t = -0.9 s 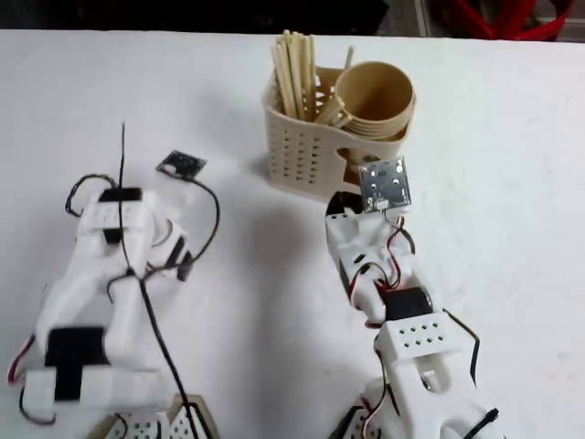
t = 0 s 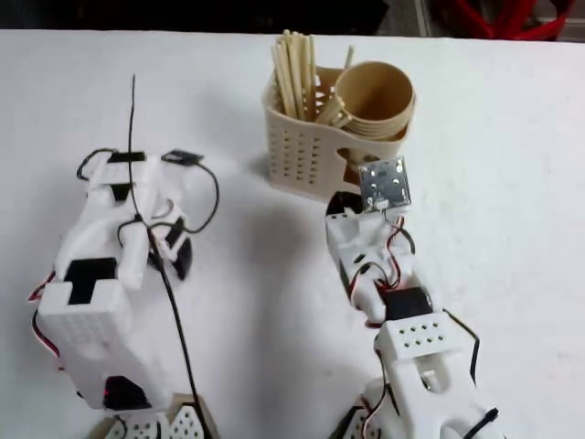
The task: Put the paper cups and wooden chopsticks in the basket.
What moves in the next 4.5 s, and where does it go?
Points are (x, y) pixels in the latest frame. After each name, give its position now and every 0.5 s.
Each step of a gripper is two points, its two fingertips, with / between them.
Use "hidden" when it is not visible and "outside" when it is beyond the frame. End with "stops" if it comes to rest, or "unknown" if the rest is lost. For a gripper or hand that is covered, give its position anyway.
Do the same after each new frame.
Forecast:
left gripper: (183, 280)/(178, 280) (175, 274)/(171, 273) (171, 260)/(167, 259) (176, 238)/(171, 238) (176, 238)/(172, 240) (180, 259)/(175, 260) (182, 285)/(177, 286) (181, 308)/(176, 307) stops
right gripper: (345, 192)/(337, 192) (345, 192)/(337, 192) (345, 192)/(337, 192) (355, 185)/(348, 186) (372, 205)/(366, 206) (383, 259)/(376, 260) (384, 293)/(378, 295) (383, 306)/(377, 308) stops

